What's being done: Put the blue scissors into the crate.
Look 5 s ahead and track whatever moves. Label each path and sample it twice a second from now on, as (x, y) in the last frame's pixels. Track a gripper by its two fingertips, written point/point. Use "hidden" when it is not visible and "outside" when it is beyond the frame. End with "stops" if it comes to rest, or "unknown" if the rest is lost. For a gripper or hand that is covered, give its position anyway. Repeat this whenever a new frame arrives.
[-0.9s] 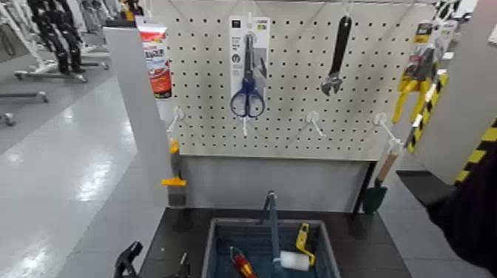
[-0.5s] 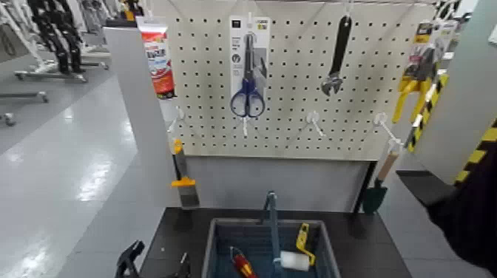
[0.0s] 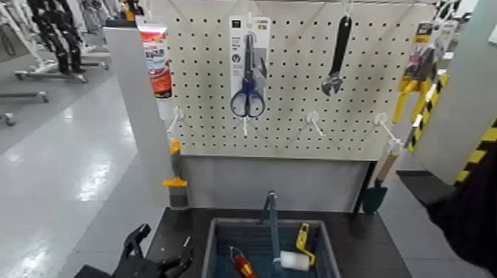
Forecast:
blue scissors on white card: (248, 68) (248, 68) (248, 68) (248, 68) (248, 68) (248, 68) (248, 68) (249, 67) (251, 64) (251, 61) (248, 48)
robot's left gripper: (148, 232)/(190, 245) (167, 198)/(203, 213) (181, 166)/(213, 182) (193, 138)/(222, 157) (205, 114)/(233, 135) (213, 85)/(240, 107) (224, 68)/(248, 92) (239, 64)/(254, 80) (249, 69)/(249, 69) (248, 67)/(249, 68) (245, 52)/(245, 53)

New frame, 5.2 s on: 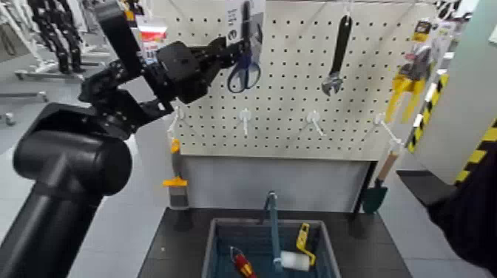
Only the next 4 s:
blue scissors on white card: (245, 40) (244, 83) (242, 125) (241, 167) (243, 191) (247, 216) (252, 235) (268, 255) (281, 272)
yellow-handled pliers on card: (411, 72) (408, 71) (405, 71) (402, 70) (429, 71) (410, 72) (416, 73) (410, 72) (405, 71)
robot's left gripper: (241, 44)/(242, 45) (260, 75)/(261, 76) (246, 128)/(247, 129) (238, 168)/(239, 168) (240, 191)/(240, 191) (244, 215)/(244, 215) (246, 230)/(248, 231) (235, 219)/(249, 232) (194, 211)/(226, 233)

